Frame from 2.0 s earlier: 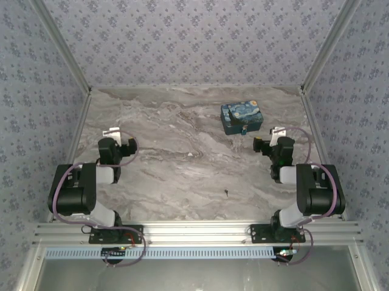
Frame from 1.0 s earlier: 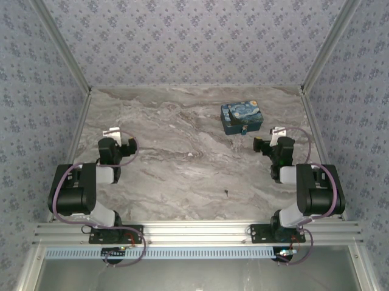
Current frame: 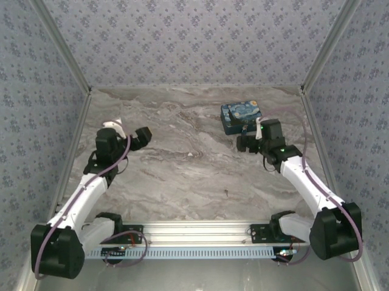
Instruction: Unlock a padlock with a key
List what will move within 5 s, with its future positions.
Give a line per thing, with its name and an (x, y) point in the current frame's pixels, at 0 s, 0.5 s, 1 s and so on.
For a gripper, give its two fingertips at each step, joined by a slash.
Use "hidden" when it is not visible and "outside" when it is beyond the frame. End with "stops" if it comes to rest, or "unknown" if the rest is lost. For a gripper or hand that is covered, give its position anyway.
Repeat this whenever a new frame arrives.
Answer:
small key: (226, 193) (226, 193) (226, 193) (226, 193) (229, 193) (230, 194) (230, 195) (230, 195) hidden (218, 152) (214, 142)
robot's left gripper: (129, 132)/(146, 125) (149, 144)/(165, 139) (151, 144)/(166, 139) (150, 144)/(166, 139) (150, 144)/(166, 139) (150, 144)/(166, 139) (150, 144)/(166, 139) (150, 144)/(166, 139) (150, 143)/(166, 138) (157, 136)/(171, 134) (173, 127)/(185, 129)
robot's right gripper: (241, 139)/(263, 138) (223, 173)/(243, 168) (221, 189)/(232, 185) (222, 189)/(229, 187) (226, 188)/(227, 188) (223, 186)/(228, 184) (226, 190)/(231, 188) (229, 192)/(230, 192) (229, 188)/(230, 188) (220, 156)/(221, 157) (217, 137)/(217, 137)

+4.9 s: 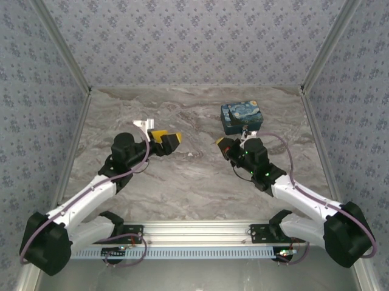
small key: (215, 143) (213, 140) (212, 138) (211, 139) (211, 139) (203, 135) (195, 133) (196, 143) (196, 147) stops
robot's left gripper: (166, 129)/(179, 131) (190, 129)/(198, 131) (204, 134)/(210, 135) (207, 134)/(211, 135) (209, 134)/(210, 135) (204, 131)/(204, 131) (193, 127)/(193, 127) (192, 137)/(192, 137) (194, 143)/(194, 143) stops
robot's right gripper: (217, 141)/(217, 141) (216, 136)/(216, 136) (214, 137)/(214, 137) (213, 138)/(213, 138) (213, 138)/(213, 138) (218, 139)/(219, 145) (221, 147)/(233, 147) (207, 168)/(218, 151) (193, 159)/(198, 147) (192, 156)/(194, 150) (195, 153)/(197, 148)

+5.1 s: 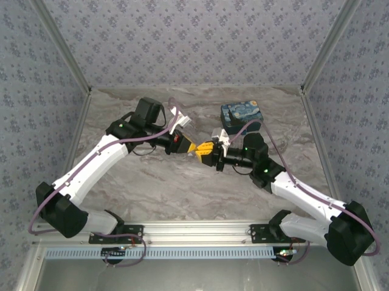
blue Starry Night tin box: (241, 118) (241, 118) (241, 118) (241, 118) (241, 118) (236, 121) (222, 129) (208, 138) (200, 138) stops
small teal padlock: (244, 130) (244, 130) (244, 130) (244, 130) (244, 130) (238, 134) (223, 143) (209, 152) (197, 151) (193, 148) (193, 148)
small key: (197, 150) (196, 151) (207, 152) (224, 153) (232, 154) (233, 155) (234, 155) (235, 155) (235, 156) (232, 156) (219, 152)
robot's left gripper: (195, 144)/(195, 144) (194, 145)/(195, 145) (188, 130)/(198, 135) (201, 122)/(215, 120) (220, 117)/(231, 113) (221, 121)/(231, 119) (210, 133)/(219, 131) (185, 148)/(193, 145) (171, 135)/(181, 131) (162, 130)/(178, 128) (175, 152)/(189, 154)
robot's right gripper: (195, 152)/(197, 149) (196, 151)/(196, 151) (210, 151)/(210, 150) (230, 153)/(231, 153) (233, 155)/(233, 155) (234, 155)/(235, 155) (237, 157)/(237, 156) (237, 156)/(237, 156) (235, 157)/(236, 157) (233, 157)/(233, 157) (221, 153)/(221, 153)

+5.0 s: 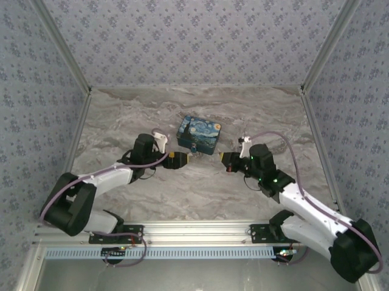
small key: (219, 152) (208, 135) (205, 132) (204, 133) (202, 134) (202, 134) (202, 134) (203, 135) (206, 139) (205, 137) (205, 134)
robot's left gripper: (174, 151)/(188, 153) (184, 152)/(195, 153) (187, 149)/(197, 150) (190, 145)/(199, 146) (194, 144)/(202, 145) (195, 143)/(201, 143) stops
robot's right gripper: (221, 154)/(221, 154) (211, 138)/(211, 138) (206, 133)/(206, 133) (206, 135)/(206, 135) (204, 136)/(205, 136) (204, 136)/(204, 136) (204, 135)/(204, 135) (203, 136)/(204, 136) (208, 137)/(208, 137) (208, 139)/(208, 139) (206, 135)/(207, 135)

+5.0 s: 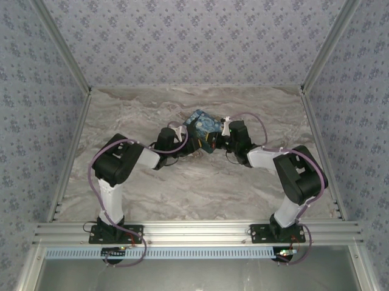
blue Starry Night tin box: (204, 131) (207, 130) (208, 131) (211, 136) (214, 139) stops
small teal padlock: (199, 143) (199, 141) (201, 143) (205, 149) (208, 152) (210, 153) (210, 153) (210, 153) (210, 153) stops
small key: (205, 134) (205, 135) (207, 140) (213, 162) (219, 169) (216, 162) (215, 162) (215, 161) (214, 160) (213, 158) (213, 155)
robot's left gripper: (198, 143)/(202, 141) (200, 142)/(202, 140) (200, 142)/(203, 141) (206, 150)/(208, 148) (209, 153)/(211, 151) (210, 156)/(212, 154) (210, 156)/(212, 153) (210, 155)/(212, 153) (210, 155)/(212, 153) (210, 155)/(212, 153) (210, 152)/(211, 150)
robot's right gripper: (206, 135)/(207, 135) (206, 136)/(206, 136) (209, 133)/(209, 133) (214, 165)/(214, 164) (219, 170)/(219, 170) (216, 165)/(216, 165) (215, 162)/(215, 162) (215, 163)/(216, 163) (215, 162)/(215, 162) (213, 161)/(214, 160) (213, 157)/(213, 157)

